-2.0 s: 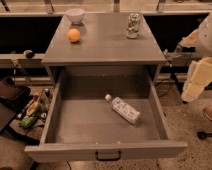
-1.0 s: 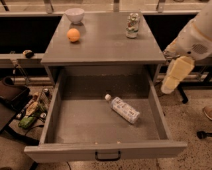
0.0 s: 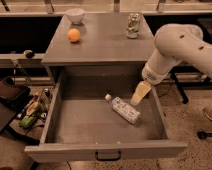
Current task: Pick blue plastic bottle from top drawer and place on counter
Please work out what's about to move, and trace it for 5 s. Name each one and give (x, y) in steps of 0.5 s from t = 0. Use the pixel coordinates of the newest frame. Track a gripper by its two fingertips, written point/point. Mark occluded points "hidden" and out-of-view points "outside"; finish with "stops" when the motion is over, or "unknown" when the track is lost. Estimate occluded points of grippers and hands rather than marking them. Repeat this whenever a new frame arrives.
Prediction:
clear plastic bottle with white cap: (124, 110) (124, 110) (124, 110) (124, 110) (124, 110) (124, 110) (124, 110) (123, 110) (122, 111) (123, 109) (127, 102)
robot gripper with yellow fingers: (134, 103)/(142, 80) (128, 112)/(136, 92) (124, 115)/(132, 96) (122, 115)/(130, 98) (122, 116)/(131, 99) (120, 117)/(128, 100) (118, 119)/(126, 102) (117, 118)/(124, 103) (117, 117)/(123, 106) (119, 114)/(124, 104) (123, 108)/(128, 98)

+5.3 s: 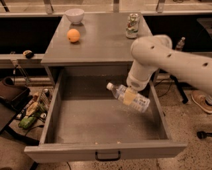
clear plastic bottle with white cap: (130, 98) (134, 83) (132, 68) (129, 48) (126, 42) (123, 41) (117, 33) (118, 27) (118, 30) (116, 32) (113, 34)
robot gripper with yellow fingers: (126, 104)/(131, 94) (132, 90)/(136, 78) (131, 73)/(134, 62) (125, 54)/(129, 44) (122, 48)/(126, 39) (118, 48)/(122, 38) (112, 39)/(117, 30) (112, 33)/(117, 26) (112, 36)/(116, 29) (110, 38)/(114, 31) (108, 40)/(112, 32)

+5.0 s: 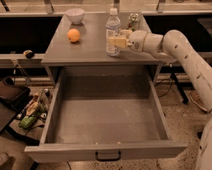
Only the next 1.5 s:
robot gripper with yellow fingers: (108, 40)/(112, 32) (107, 41)/(112, 33) (107, 41)/(112, 33) (106, 45)/(112, 34)

